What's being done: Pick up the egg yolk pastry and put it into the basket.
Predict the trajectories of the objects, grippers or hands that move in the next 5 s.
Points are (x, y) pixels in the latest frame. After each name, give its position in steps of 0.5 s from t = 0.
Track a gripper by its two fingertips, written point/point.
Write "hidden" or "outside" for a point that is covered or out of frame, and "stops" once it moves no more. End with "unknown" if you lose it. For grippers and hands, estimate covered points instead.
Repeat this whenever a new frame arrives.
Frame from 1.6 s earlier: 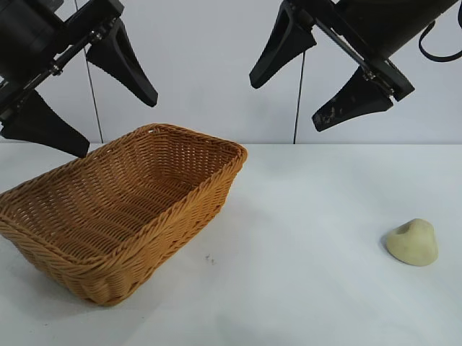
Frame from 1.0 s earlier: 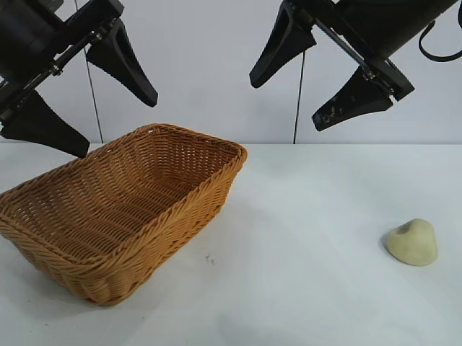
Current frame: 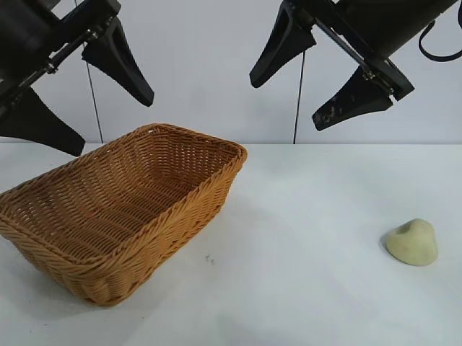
wicker basket: (121, 210) (121, 210) (121, 210) (121, 210) (121, 210) (136, 204) (160, 192) (184, 181) (188, 195) (192, 208) (194, 216)
left gripper: (150, 103)/(80, 153) (108, 127)/(47, 172) (65, 152)/(13, 191) (67, 189)/(0, 234) (81, 231)/(7, 288) (85, 231)/(23, 275) (86, 208)/(41, 228) (89, 187)/(58, 182) (106, 198)/(58, 197) (123, 210)/(59, 212) (127, 183)/(57, 189)

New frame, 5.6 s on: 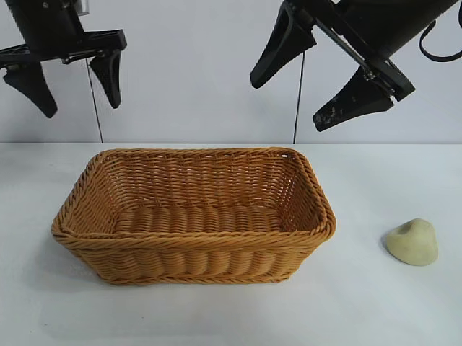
pale yellow egg yolk pastry: (412, 243) (412, 243) (412, 243) (412, 243) (412, 243) (412, 243) (412, 243) (412, 243) (412, 243) (412, 243) (416, 228)
left gripper: (115, 107)/(51, 116) (38, 102)/(0, 112) outside outside outside outside outside outside outside outside outside
right gripper: (254, 85)/(317, 128) (254, 85)/(317, 128) (254, 85)/(317, 128) (254, 85)/(317, 128) (254, 85)/(317, 128) (254, 85)/(317, 128) (308, 99)/(376, 125) (365, 113)/(438, 122) (396, 143)/(461, 145) (388, 214)/(457, 214) (390, 234)/(452, 232)

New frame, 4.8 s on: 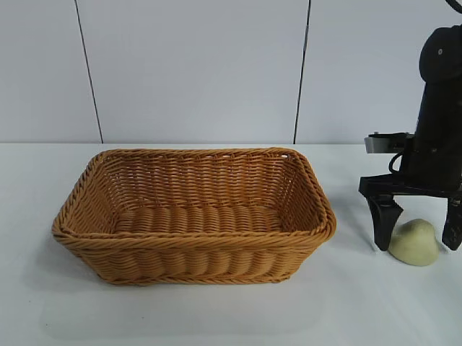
pale yellow egg yolk pastry: (412, 243) (425, 196) (437, 149) (385, 135) (312, 132) (238, 129) (209, 175) (204, 219) stops
right gripper: (383, 249)/(451, 249) (405, 204)/(454, 196) (428, 159)/(457, 142) (378, 146)/(404, 128) (305, 143)/(332, 125) (232, 141)/(261, 122) (203, 187)/(230, 169) (180, 222)/(231, 208) (190, 156)/(256, 142) (290, 120)/(352, 112) (381, 110)/(448, 109)

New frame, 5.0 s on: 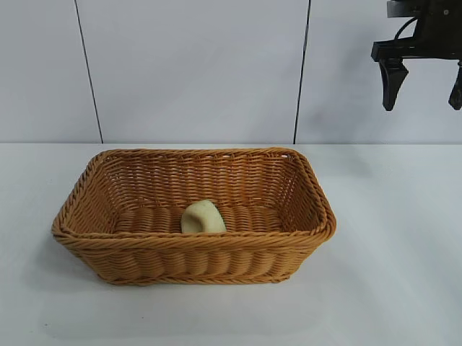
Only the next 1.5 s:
right gripper: (388, 110)/(455, 109) (413, 136)/(461, 136) outside outside

